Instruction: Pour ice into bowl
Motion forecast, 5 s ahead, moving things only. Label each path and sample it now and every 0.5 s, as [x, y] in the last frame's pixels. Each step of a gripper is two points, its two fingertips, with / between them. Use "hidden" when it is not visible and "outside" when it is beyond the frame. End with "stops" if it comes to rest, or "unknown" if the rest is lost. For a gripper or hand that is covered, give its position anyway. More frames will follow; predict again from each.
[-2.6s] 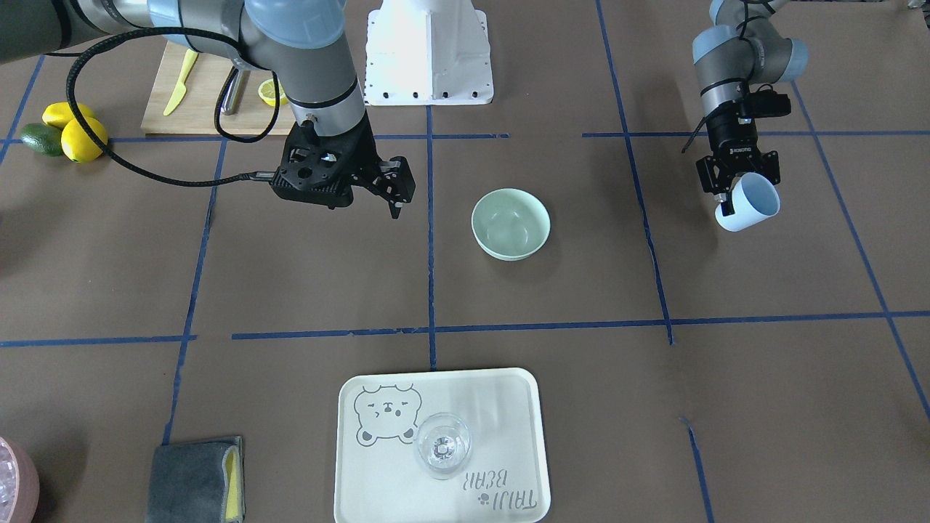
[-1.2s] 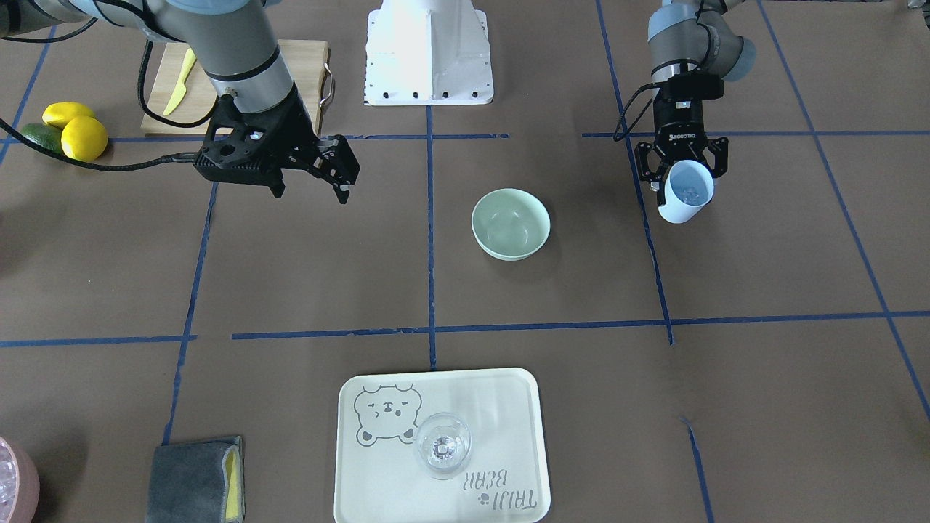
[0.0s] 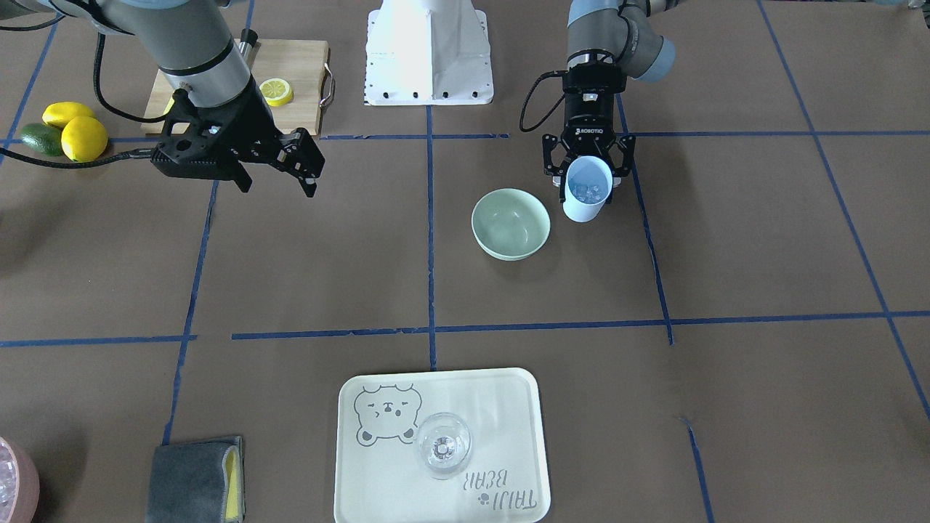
light blue cup: [587, 189] [544, 186] [533, 187] [543, 191] [552, 196] [563, 200] [575, 205] stops
pile of ice cubes: [587, 189] [544, 187] hidden hidden hidden hidden hidden hidden [533, 221] [509, 232] [508, 234]
robot's left gripper: [607, 204]/[565, 204] [558, 203]/[517, 199] [548, 205]/[508, 203] [568, 207]/[530, 212] [571, 207]/[540, 214] [578, 208]/[559, 220] [582, 210]/[574, 223] [584, 212]/[583, 224] stops

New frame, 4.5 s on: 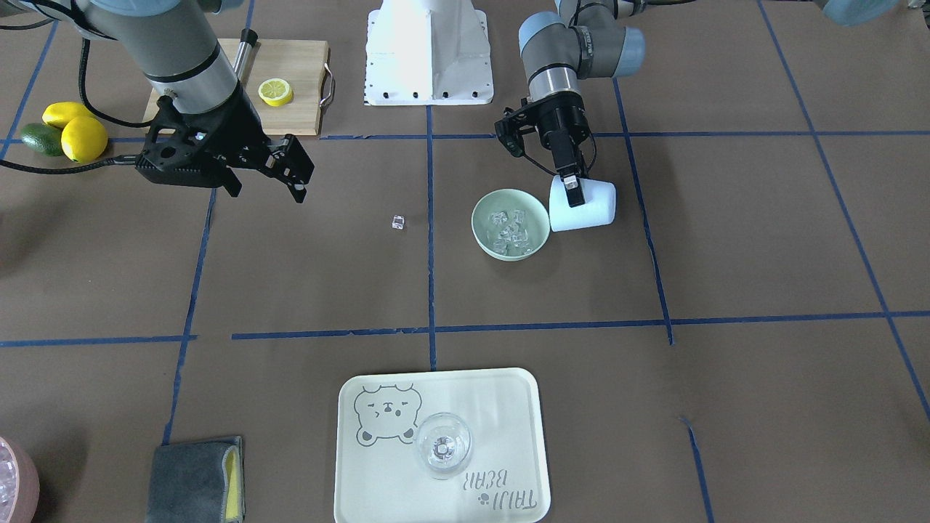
light blue cup: [581, 205] [581, 205] [596, 202] [612, 198] [654, 193] [729, 186] [804, 179] [809, 177] [800, 179] [788, 181] [790, 182]
robot's left gripper: [579, 208]/[589, 220] [579, 208]/[589, 220] [579, 204]/[586, 218] [590, 200]/[592, 215] [665, 197]/[658, 214] [751, 187]/[739, 204] [820, 180]/[801, 199] [828, 180]/[802, 197] [822, 185]/[785, 198] [813, 189]/[770, 197] [810, 191]/[764, 194]

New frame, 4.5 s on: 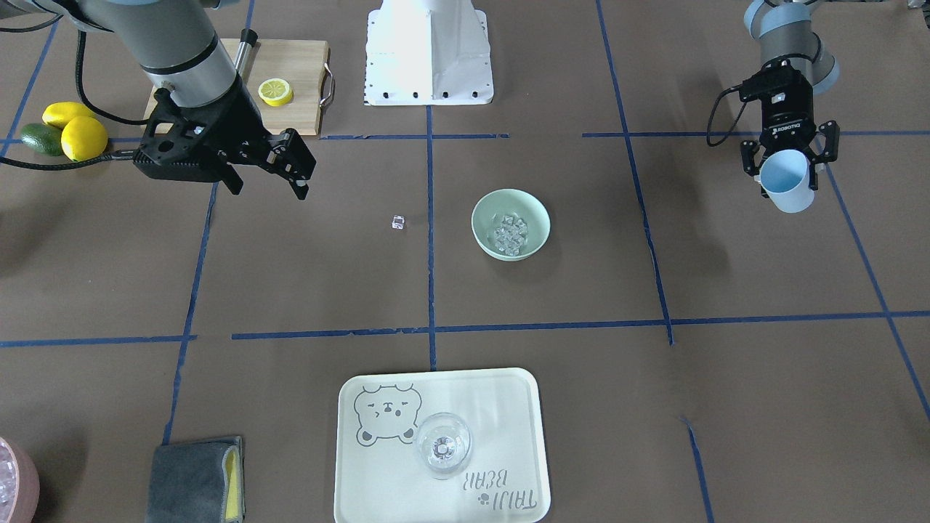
light blue cup: [788, 182] [790, 182] [792, 182] [793, 187] [792, 192] [786, 197] [780, 200] stops
robot's left gripper: [812, 189]/[769, 197] [810, 192]/[764, 194] [812, 194]/[769, 192] [817, 199]/[777, 196] [810, 206]/[772, 203] [803, 211]/[766, 208] [795, 215]/[758, 212] [791, 216]/[755, 212] [796, 213]/[748, 208] [791, 213]/[743, 206] [796, 207]/[749, 199]

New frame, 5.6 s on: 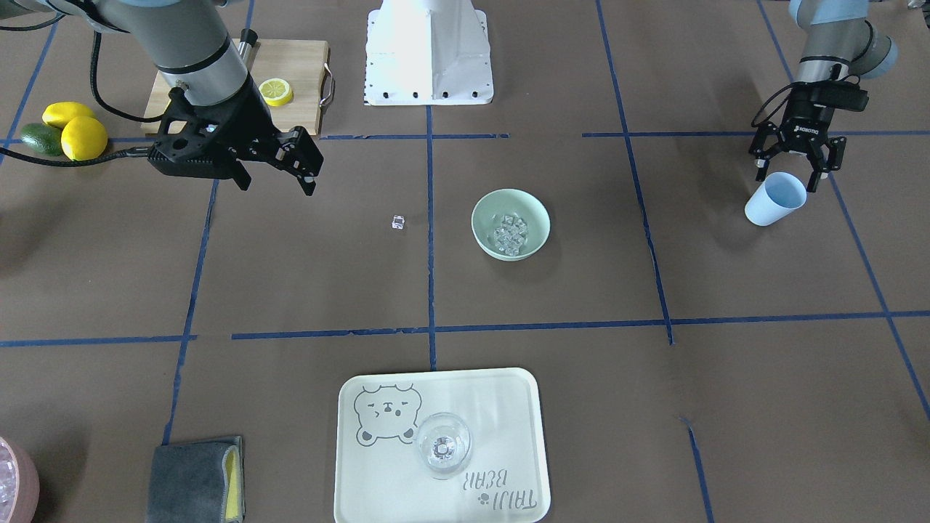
green bowl: [510, 224] [510, 224] [510, 224] [510, 224] [510, 224] [510, 224] [514, 218] [507, 209] [413, 200] [316, 200] [215, 211]
pile of ice cubes: [509, 234] [509, 234] [509, 234] [509, 234] [509, 234] [509, 234] [513, 227] [506, 218] [418, 208] [327, 208] [231, 218]
robot's left gripper: [808, 193]/[760, 183] [799, 171]/[754, 157] [792, 144]/[750, 125] [782, 138]/[739, 120] [770, 132]/[726, 116] [776, 123]/[733, 105] [811, 129]/[763, 111] [885, 153]/[826, 137] outside/[904, 179] outside outside
robot's right gripper: [309, 190]/[250, 187] [339, 187]/[282, 183] [396, 203]/[342, 198] [446, 222]/[394, 219] [482, 225]/[432, 224] [495, 223]/[451, 224] [477, 224]/[473, 225] [480, 216]/[478, 217] [409, 203]/[406, 203] [259, 211]/[256, 212] [129, 225]/[125, 225]

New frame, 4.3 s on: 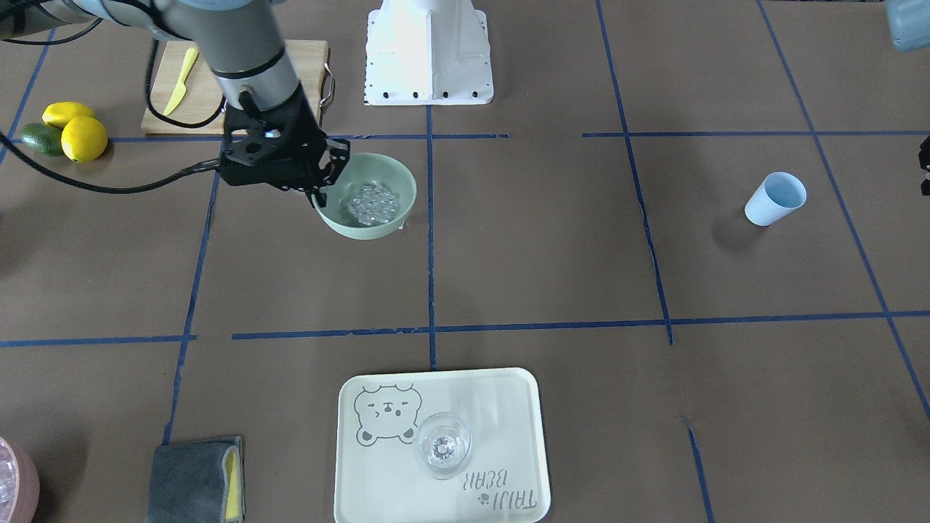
green bowl: [365, 195] [264, 206] [163, 217] [104, 227] [84, 235] [75, 238] stops
pile of ice cubes: [372, 203] [277, 213] [182, 223] [126, 231] [105, 237] [96, 240] stops
robot's left gripper: outside/[928, 191] outside outside outside outside outside outside outside outside outside outside
robot's right gripper: [328, 203]/[325, 204] [190, 222]/[187, 222] [90, 229]/[87, 229] [72, 232]/[69, 232] [53, 240]/[51, 240] [44, 248]/[29, 248] [18, 249]/outside outside outside outside outside

